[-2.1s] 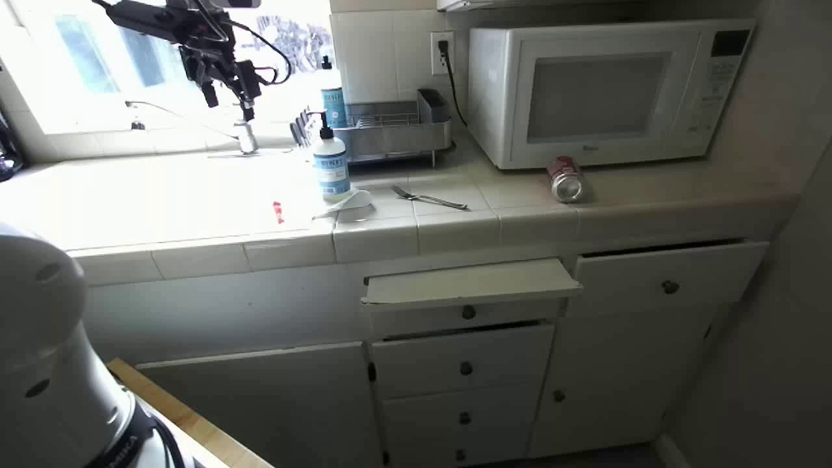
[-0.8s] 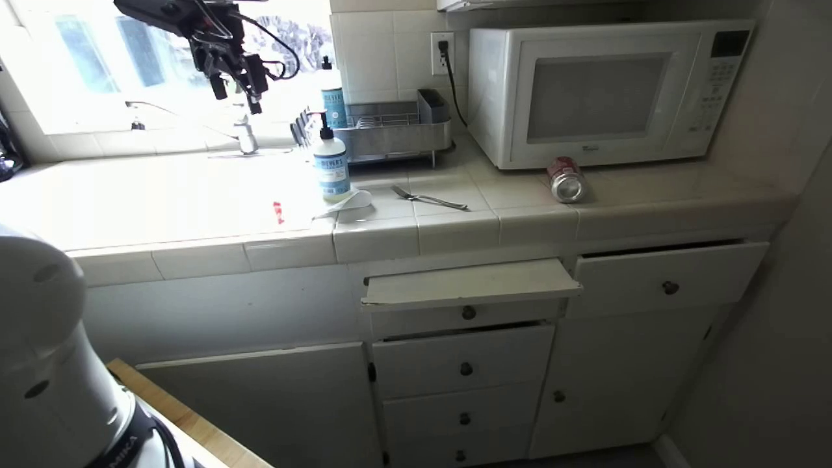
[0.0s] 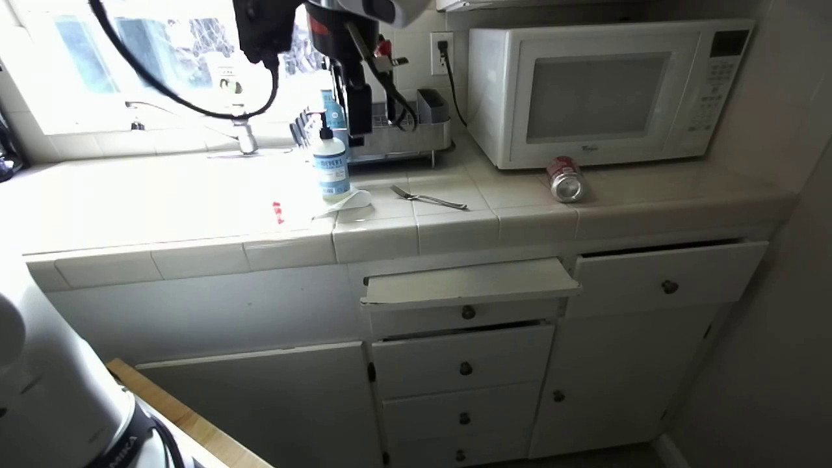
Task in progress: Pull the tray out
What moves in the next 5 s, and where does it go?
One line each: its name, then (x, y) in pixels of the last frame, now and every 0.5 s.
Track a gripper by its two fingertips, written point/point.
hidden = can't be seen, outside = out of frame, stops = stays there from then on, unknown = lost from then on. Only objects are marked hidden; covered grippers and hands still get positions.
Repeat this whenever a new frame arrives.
gripper: (358, 146)/(343, 104) (397, 240)/(395, 187) (406, 278)/(409, 223) (391, 278)/(396, 225) (398, 301)/(401, 247) (432, 337)/(431, 287) (431, 328)/(445, 283) (431, 327)/(443, 283) (414, 312)/(418, 271) (417, 325)/(415, 288) (417, 312)/(415, 280)

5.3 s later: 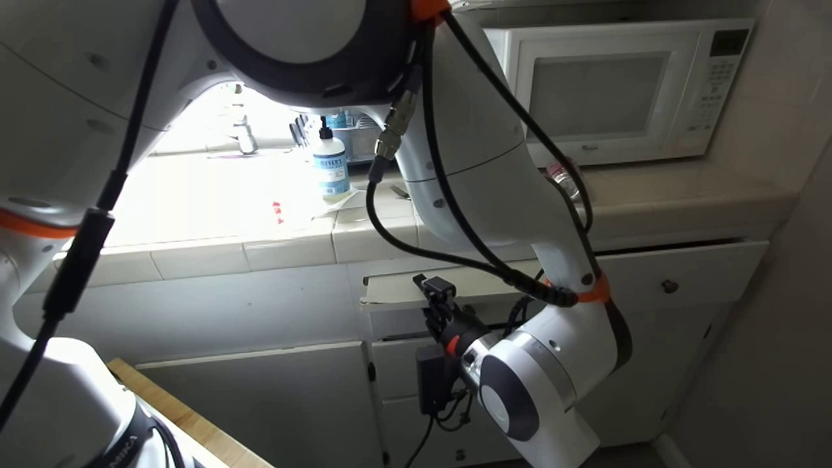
white wooden tray: (468, 283) (468, 285) (469, 287) (470, 291) (473, 298) (475, 303) stops
gripper: (416, 297)/(415, 279) (419, 298)/(418, 289) (420, 300)/(419, 291) (420, 312)/(420, 302) (422, 329)/(422, 319) (424, 340)/(424, 329) (430, 372)/(431, 347) (439, 405)/(441, 355) (428, 391)/(421, 334) (448, 373)/(416, 309) (447, 338)/(390, 284)

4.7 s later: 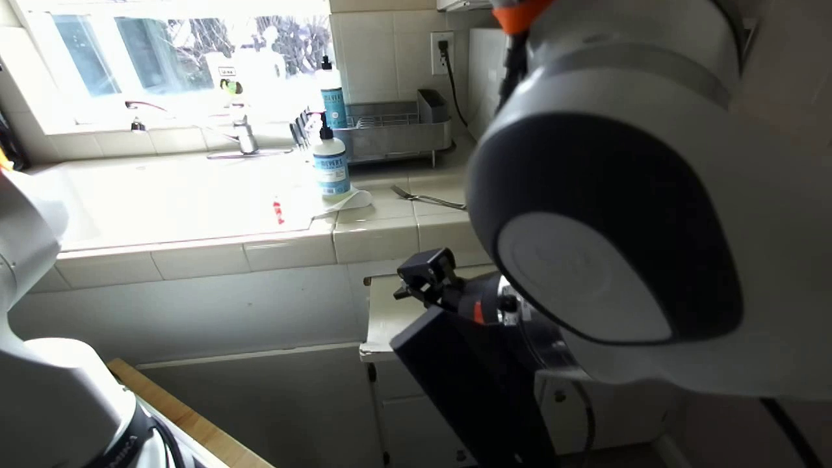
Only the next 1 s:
gripper: (444, 358)/(400, 298) (444, 311)/(378, 267) (396, 252)/(331, 230)

